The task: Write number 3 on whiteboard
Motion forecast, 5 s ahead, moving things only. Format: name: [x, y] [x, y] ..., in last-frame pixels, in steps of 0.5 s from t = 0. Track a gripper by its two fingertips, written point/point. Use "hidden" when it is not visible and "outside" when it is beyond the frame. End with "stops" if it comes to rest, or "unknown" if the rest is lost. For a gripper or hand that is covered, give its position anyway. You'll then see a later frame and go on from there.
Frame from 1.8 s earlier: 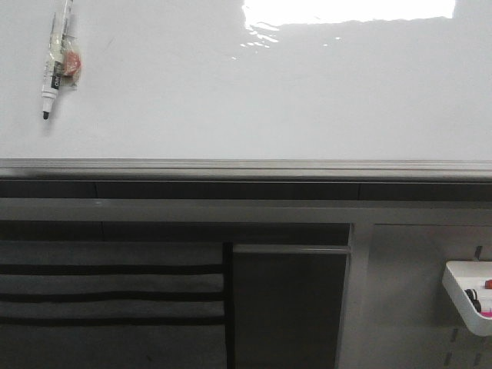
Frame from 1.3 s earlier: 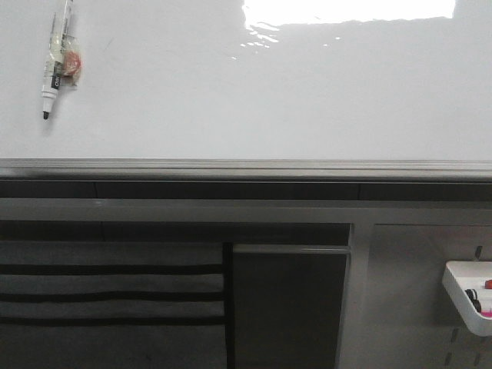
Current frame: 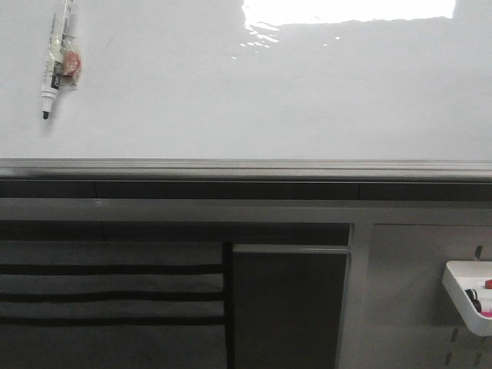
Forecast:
whiteboard marker with taped red magnet: [59, 55] [59, 55] [59, 55] [59, 55] [59, 55] [59, 55] [59, 55] [64, 54] [79, 55] [123, 54] [165, 46]
left gripper: outside outside outside outside outside outside [88, 99]/[37, 95] [80, 92]/[43, 88] [77, 93]/[55, 81] [99, 108]/[84, 79] [130, 117]/[116, 77]

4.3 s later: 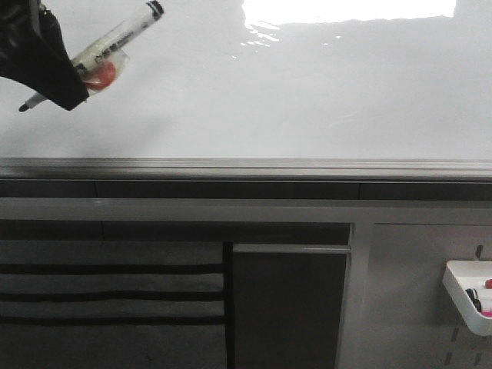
whiteboard marker with taped red magnet: [95, 60] [165, 46] [166, 46] [168, 45] [169, 45] [176, 48] hidden [443, 8] [377, 22] [312, 37] [325, 64]
left gripper: [78, 101]/[63, 80] [129, 117]/[115, 77] [130, 117]/[117, 76] [132, 117]/[118, 76] [133, 117]/[119, 75] [135, 116]/[131, 65] outside outside outside outside outside
right gripper: outside outside outside outside [200, 28]/[219, 31] [205, 34]/[224, 35] outside outside outside [317, 31]/[336, 35] [331, 59]/[350, 63]

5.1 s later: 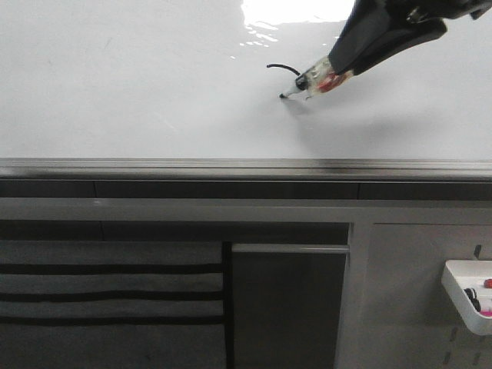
whiteboard marker with taped red magnet: [327, 71] [338, 101] [296, 100] [260, 52] [246, 31] [245, 30] [177, 32] [114, 43] [101, 49] stops
left gripper: outside outside outside [171, 98]/[175, 52] [198, 101]/[190, 60] [215, 100]/[200, 65] [162, 88]/[148, 63] [113, 85]/[94, 72] [103, 88]/[75, 78] outside outside
right gripper: [334, 66]/[353, 69] [346, 94]/[365, 98] [301, 93]/[320, 95] [287, 38]/[304, 37] [281, 14]/[298, 13] [284, 13]/[301, 11] outside outside outside outside outside

